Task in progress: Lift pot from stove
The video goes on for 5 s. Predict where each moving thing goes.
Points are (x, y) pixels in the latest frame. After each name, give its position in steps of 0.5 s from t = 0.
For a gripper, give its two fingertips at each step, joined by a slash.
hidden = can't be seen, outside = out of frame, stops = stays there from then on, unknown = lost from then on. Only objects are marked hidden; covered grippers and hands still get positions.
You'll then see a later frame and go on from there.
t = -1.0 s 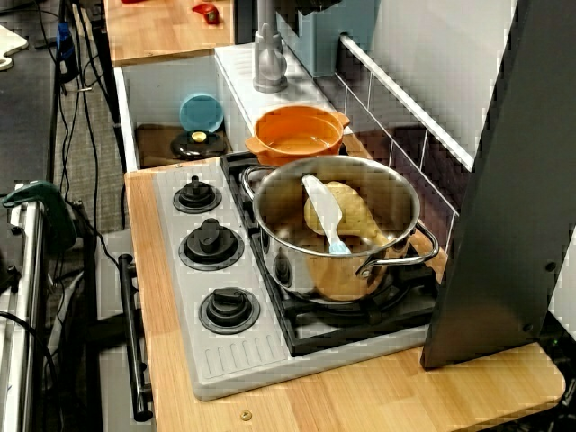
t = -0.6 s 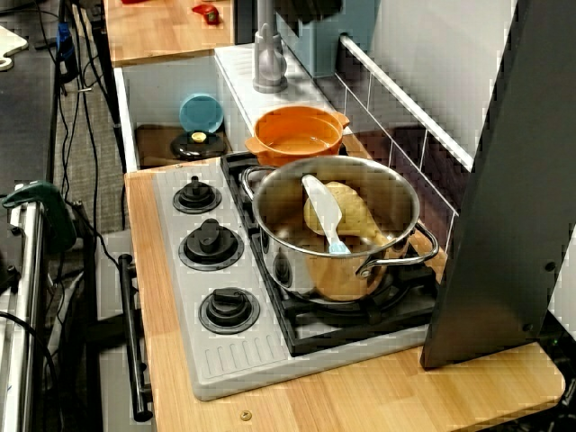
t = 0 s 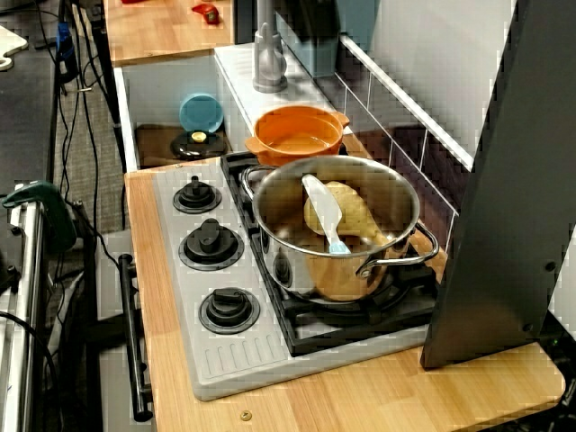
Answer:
small orange pot: (298, 137) (298, 137) (298, 137) (298, 137) (298, 137) (298, 137) (298, 137) (298, 137) (298, 137) (305, 133) (312, 130)
black gripper: (302, 38)/(324, 41) (302, 106)/(322, 125) (315, 115)/(340, 132) (325, 122)/(349, 140) (325, 124)/(348, 142) (318, 124)/(344, 142) (315, 124)/(345, 141) (315, 129)/(347, 146) (315, 133)/(349, 151) (321, 135)/(348, 153) (327, 138)/(348, 155)

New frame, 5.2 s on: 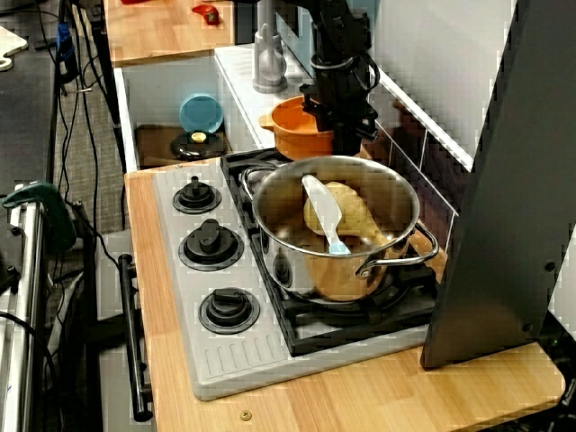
small orange pot: (315, 129) (313, 92) (311, 55) (306, 21) (304, 13) (287, 8) (272, 5) (261, 4) (257, 5) (261, 5) (263, 5)
black gripper: (329, 139)/(347, 156) (332, 95)/(348, 111) (335, 52)/(349, 67) (328, 18)/(343, 30) (320, 11)/(333, 23) (300, 7)/(312, 18) (282, 3)/(293, 13) (268, 2)/(277, 13) (264, 4)/(272, 15) (268, 4)/(276, 15) (270, 4)/(278, 14)

